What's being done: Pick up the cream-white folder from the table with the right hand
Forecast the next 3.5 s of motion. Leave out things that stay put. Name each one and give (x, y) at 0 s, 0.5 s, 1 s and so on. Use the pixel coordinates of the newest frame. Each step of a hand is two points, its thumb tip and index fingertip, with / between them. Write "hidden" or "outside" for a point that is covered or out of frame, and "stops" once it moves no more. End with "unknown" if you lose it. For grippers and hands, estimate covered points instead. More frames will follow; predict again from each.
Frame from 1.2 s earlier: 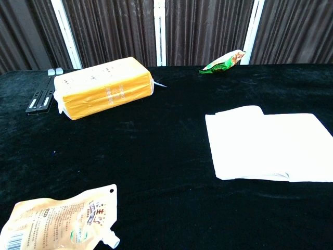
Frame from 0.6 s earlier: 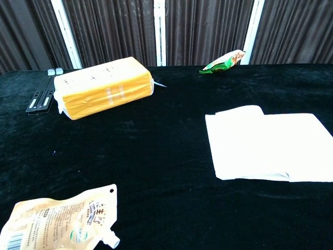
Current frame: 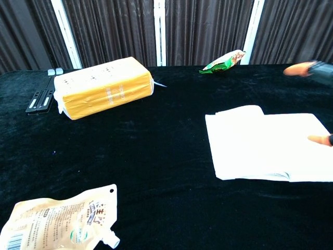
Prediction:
cream-white folder: (274, 146) (274, 146) (274, 146) (274, 146) (274, 145) (275, 142) (282, 137) (298, 130)
robot hand with orange fingertips: (309, 137)/(285, 72) (250, 155)/(236, 105) (248, 171)/(235, 121) (251, 179)/(239, 130) (247, 178)/(236, 127) (248, 176)/(240, 124) (252, 160)/(250, 109) (266, 130)/(272, 84)

